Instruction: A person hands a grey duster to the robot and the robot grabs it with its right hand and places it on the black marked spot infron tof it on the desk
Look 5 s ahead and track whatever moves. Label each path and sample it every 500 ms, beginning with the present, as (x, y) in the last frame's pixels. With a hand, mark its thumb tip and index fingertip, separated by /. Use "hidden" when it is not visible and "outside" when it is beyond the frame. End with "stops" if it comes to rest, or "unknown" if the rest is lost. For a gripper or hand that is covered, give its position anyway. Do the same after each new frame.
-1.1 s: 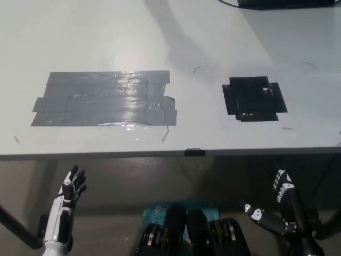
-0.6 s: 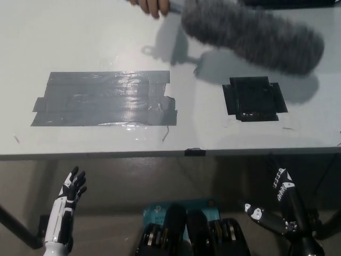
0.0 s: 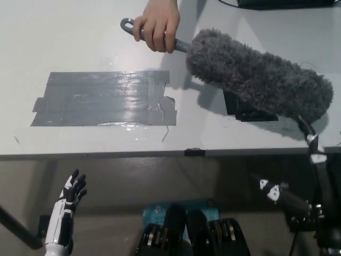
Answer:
grey fluffy duster: (242, 68) (235, 65) (241, 56) (241, 58) (244, 58) (248, 42) (280, 39) (275, 64) (256, 98) stops
left robot hand: (71, 188)/(77, 170) (72, 188)/(77, 170) (73, 185)/(78, 167) (74, 183)/(78, 165) (74, 181)/(79, 163) (74, 177)/(79, 157) (73, 176)/(78, 157) (74, 176)/(78, 157) (76, 174)/(79, 156) (79, 171)/(79, 154) (83, 168)/(80, 152)
right robot hand: (251, 176)/(298, 117) (239, 118)/(274, 45) (230, 79)/(238, 8) (228, 84)/(232, 28) (235, 81)/(238, 31) (240, 64)/(238, 9) (277, 62)/(273, 6) (270, 85)/(263, 37) (248, 113)/(240, 68) (253, 103)/(242, 61) (262, 74)/(259, 22)
human hand: (169, 36)/(170, 53) (164, 30)/(163, 46) (166, 23)/(164, 40) (173, 26)/(172, 43) (176, 24)/(176, 43) outside outside outside outside outside outside

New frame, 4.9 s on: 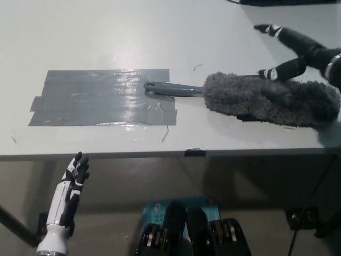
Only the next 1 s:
left robot hand: (82, 167)/(80, 152) (85, 170)/(80, 151) (82, 182)/(81, 167)
right robot hand: (259, 73)/(254, 27) (273, 80)/(278, 2) (238, 215)/(255, 141)

